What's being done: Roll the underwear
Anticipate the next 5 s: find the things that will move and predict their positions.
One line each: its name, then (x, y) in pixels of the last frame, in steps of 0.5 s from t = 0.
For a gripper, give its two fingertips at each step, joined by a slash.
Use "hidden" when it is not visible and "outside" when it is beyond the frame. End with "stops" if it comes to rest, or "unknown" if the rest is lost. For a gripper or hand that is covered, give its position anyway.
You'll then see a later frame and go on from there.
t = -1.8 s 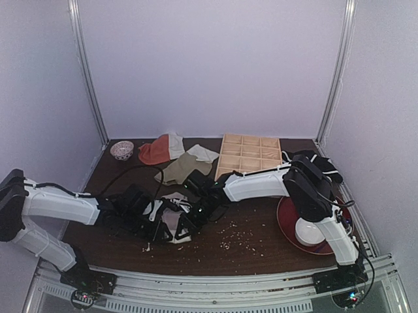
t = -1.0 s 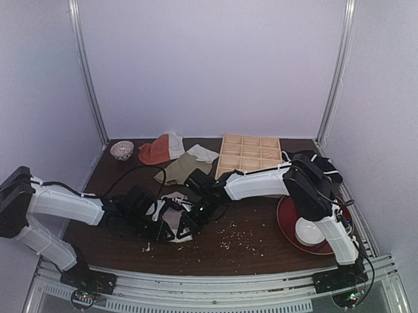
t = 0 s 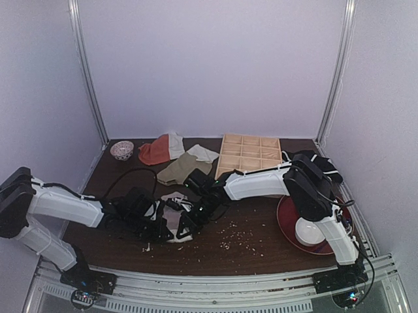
pink underwear with white waistband: (174, 218) (174, 218) (173, 218) (171, 218) (168, 220) stops
left gripper: (174, 237)/(167, 241) (174, 237)/(168, 241) (170, 237)/(165, 241) (167, 237)/(162, 241) (163, 239)/(158, 242) (160, 240)/(155, 244) (159, 241)/(155, 245) (159, 241)/(155, 245) (156, 238)/(152, 243) (149, 229)/(145, 237) (145, 230)/(141, 236)
right gripper: (177, 236)/(180, 238) (175, 235)/(178, 236) (179, 232)/(183, 234) (184, 229)/(189, 232) (175, 237)/(181, 240) (169, 243)/(177, 245) (169, 247)/(176, 249) (168, 247)/(175, 249) (167, 247)/(174, 249) (167, 244)/(171, 247) (166, 242)/(168, 244)

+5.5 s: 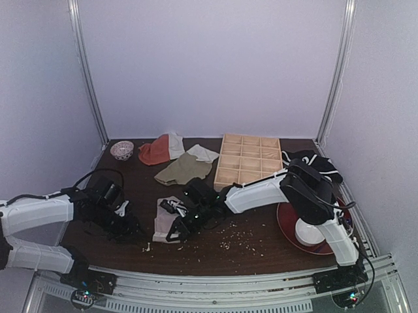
left gripper: (144, 233)/(139, 238) (153, 231)/(149, 238) (161, 234)/(153, 239) (163, 234)/(154, 239) (164, 237)/(156, 241) stops
right gripper: (167, 239)/(169, 241) (167, 239)/(169, 241) (167, 239)/(170, 241) (167, 239)/(170, 241) (168, 239)/(170, 241) (168, 239)/(171, 241) (175, 237)/(179, 239) (180, 236)/(184, 238) (180, 241)/(185, 243) (178, 246)/(184, 248) (175, 246)/(182, 248)

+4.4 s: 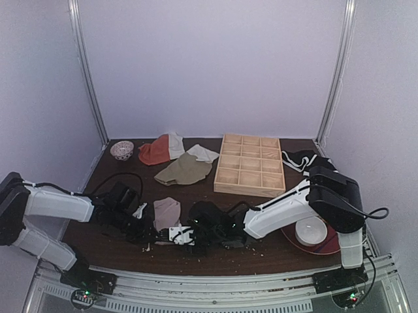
left gripper: (162, 239)/(156, 243) (162, 239)/(156, 243) (158, 234)/(153, 239) (152, 227)/(147, 234) (149, 223)/(144, 231) (150, 230)/(144, 236) (149, 232)/(142, 238) (150, 233)/(144, 238) (152, 232)/(146, 238) stops
right gripper: (178, 246)/(185, 248) (176, 246)/(182, 248) (171, 245)/(177, 247) (165, 245)/(171, 247) (162, 243)/(165, 245) (160, 236)/(163, 238) stops

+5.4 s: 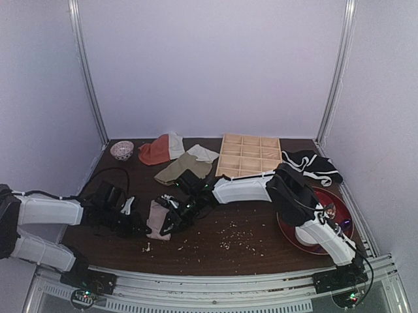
pink underwear with white waistband: (159, 220) (161, 218) (161, 218) (161, 218) (161, 218) (160, 218) (159, 219) (158, 221) (150, 233) (151, 237) (152, 237)
left gripper: (152, 231)/(146, 235) (153, 230)/(147, 235) (152, 230)/(147, 234) (152, 230)/(147, 234) (152, 230)/(147, 234) (151, 230)/(147, 234) (148, 227)/(144, 232) (141, 218)/(138, 226) (133, 218)/(129, 226) (128, 222)/(124, 231) (130, 231)/(124, 238)
right gripper: (160, 233)/(163, 235) (168, 226)/(172, 228) (169, 235)/(175, 238) (166, 238)/(172, 240) (162, 238)/(169, 241) (160, 238)/(167, 240) (160, 238)/(166, 240) (159, 238)/(164, 241) (146, 245)/(151, 247) (149, 249)/(152, 251) (148, 249)/(151, 251)

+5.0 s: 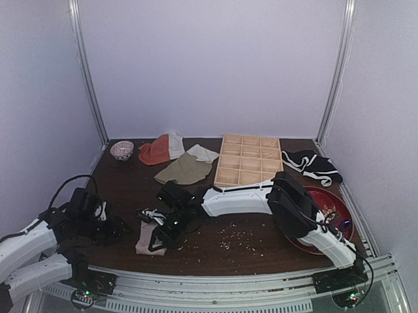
left gripper: (130, 230)/(124, 238) (135, 238)/(129, 245) (141, 243)/(134, 249) (144, 245)/(137, 250) stops
right gripper: (148, 249)/(152, 251) (148, 248)/(151, 250) (148, 247)/(151, 250) (148, 247)/(151, 249) (149, 247)/(151, 249) (149, 247)/(152, 249) (156, 244)/(160, 247) (156, 248)/(161, 251) (154, 250)/(160, 252) (152, 253)/(159, 255) (152, 254)/(159, 256)

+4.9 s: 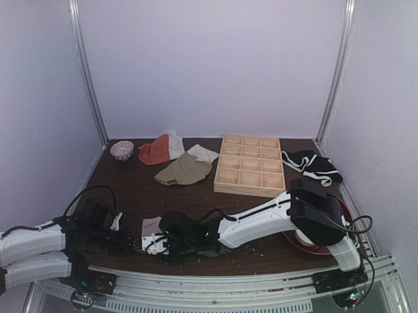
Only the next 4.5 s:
pink underwear with white waistband: (153, 235) (153, 235) (153, 235) (153, 235) (153, 233) (155, 230) (157, 228) (159, 228) stops
left gripper: (144, 246)/(138, 250) (144, 246)/(138, 250) (144, 246)/(138, 250) (144, 246)/(138, 250) (142, 240)/(137, 245) (142, 234)/(136, 240) (143, 234)/(137, 240) (145, 233)/(140, 239) (149, 233)/(143, 238) (152, 233)/(146, 238)
right gripper: (152, 254)/(159, 256) (152, 254)/(159, 256) (152, 252)/(159, 254) (152, 250)/(158, 253) (153, 246)/(158, 249) (155, 240)/(159, 242) (156, 235)/(159, 238) (157, 235)/(161, 238) stops

